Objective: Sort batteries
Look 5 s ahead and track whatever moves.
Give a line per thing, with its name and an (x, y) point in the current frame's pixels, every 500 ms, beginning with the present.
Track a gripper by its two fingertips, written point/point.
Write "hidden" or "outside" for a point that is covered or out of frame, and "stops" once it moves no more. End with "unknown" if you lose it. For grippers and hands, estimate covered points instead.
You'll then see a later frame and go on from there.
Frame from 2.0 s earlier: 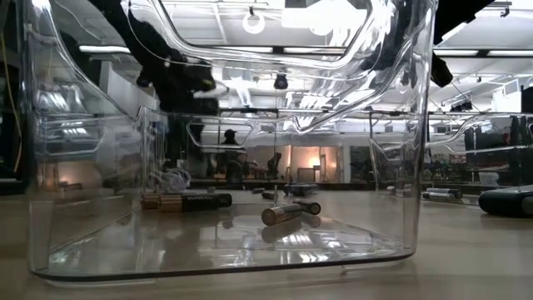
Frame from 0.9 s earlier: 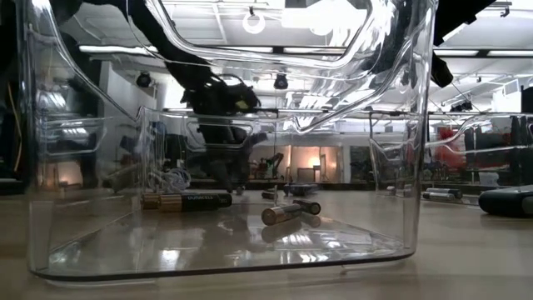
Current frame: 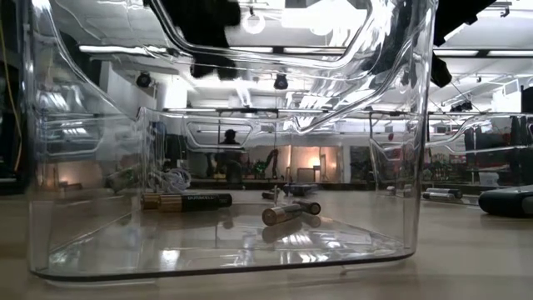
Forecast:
black and copper battery: (306, 207) (306, 207) (287, 206) (273, 206) (284, 206) (303, 207) stops
black and copper battery: (213, 71) hidden hidden (149, 212) stops
black and copper battery: (270, 196) (270, 196) (270, 196) (270, 196) (270, 196) (270, 196) (279, 193) (276, 89) (257, 201) stops
robot's left gripper: (236, 77)/(236, 75) (239, 19)/outside (203, 16)/outside (187, 22)/outside (186, 34)/(192, 11) (186, 34)/(192, 12) (185, 32)/(190, 11) (178, 31)/(183, 12) stops
robot's right gripper: (361, 71)/(361, 71) (354, 54)/(354, 54) outside (269, 48)/(269, 48) (248, 118)/(250, 120) (259, 177)/(275, 180) (278, 197)/(280, 197) (268, 72)/(269, 74) (257, 94)/(270, 109) (268, 144)/(286, 153) (261, 188)/(280, 196)

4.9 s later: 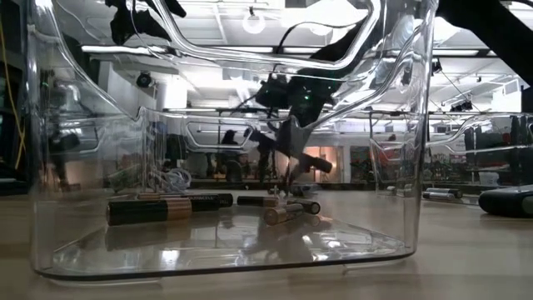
robot's left gripper: (180, 35)/(186, 16) (179, 34)/(185, 14) (179, 31)/(183, 10) (179, 33)/(183, 13) (185, 58)/(194, 44) (198, 138)/(207, 136) (196, 176)/(203, 176) (200, 187)/(205, 190) (196, 186)/(197, 186) (207, 88)/(207, 87) (233, 54)/(229, 48)
robot's right gripper: (260, 184)/(278, 193) (278, 195)/(287, 200) (283, 204)/(286, 205) (284, 176)/(284, 176) (282, 129)/(282, 129) (319, 62)/(319, 62) (328, 52)/(328, 52) (327, 50)/(327, 50) (328, 50)/(328, 50) (342, 58)/(342, 58) (346, 60)/(346, 60)

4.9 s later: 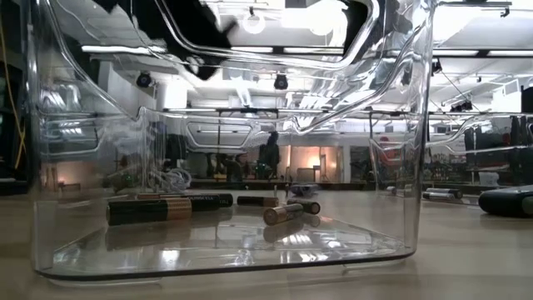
clear plastic bin: (229, 136) (229, 136) (233, 144) (237, 151) (240, 156) (240, 156) (240, 156) (235, 152) (219, 152) (215, 152) (215, 152)
black and copper battery: (197, 203) (188, 203) (188, 200) (187, 196) (186, 194) (185, 193) (184, 193) (194, 193) (220, 191) (227, 191) (227, 191)
black and copper battery: (172, 200) (172, 200) (171, 197) (171, 194) (171, 192) (172, 192) (173, 192) (182, 192) (204, 191) (210, 191) (210, 191)
black and copper battery: (284, 214) (285, 213) (261, 206) (237, 198) (228, 194) (240, 195) (252, 196) (262, 196) stops
black and copper battery: (303, 207) (303, 207) (270, 201) (238, 195) (219, 192) (221, 192) (223, 192) (233, 193) (254, 194) (259, 194) (259, 194)
black and copper battery: (149, 212) (150, 211) (167, 205) (184, 199) (193, 195) (190, 195) (188, 194) (198, 194) (223, 192) (230, 192) (230, 192)
black and copper battery: (257, 201) (257, 201) (232, 197) (207, 193) (192, 191) (192, 191) (193, 191) (205, 191) (227, 190) (232, 190) (232, 190)
robot's left gripper: (224, 41)/(221, 38) (223, 77)/(212, 54) (231, 150)/(231, 150) (214, 160)/(214, 160) (230, 108)/(230, 108) (161, 43)/(161, 43) (75, 113)/(75, 113) (135, 184)/(135, 184) (185, 163)/(185, 163) (165, 14)/(165, 14) outside
robot's right gripper: (346, 60)/(346, 60) (370, 61)/(377, 64) (364, 57)/(371, 60) (361, 56)/(368, 59) (355, 53)/(362, 57) (330, 131)/(330, 131) (321, 138)/(321, 138) (323, 150)/(323, 150) (295, 139)/(295, 139) (353, 93)/(353, 93) (356, 40)/(356, 40)

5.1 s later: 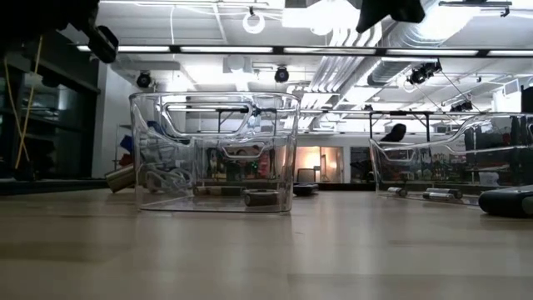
robot's left gripper: outside outside outside outside outside outside (116, 56)/(116, 56) stops
robot's right gripper: (359, 34)/(359, 34) (396, 23)/(396, 23) (412, 0)/(412, 0) (391, 49)/(391, 49) (402, 98)/(402, 98) (413, 127)/(413, 127) (415, 69)/(415, 69) (414, 82)/(414, 82) stops

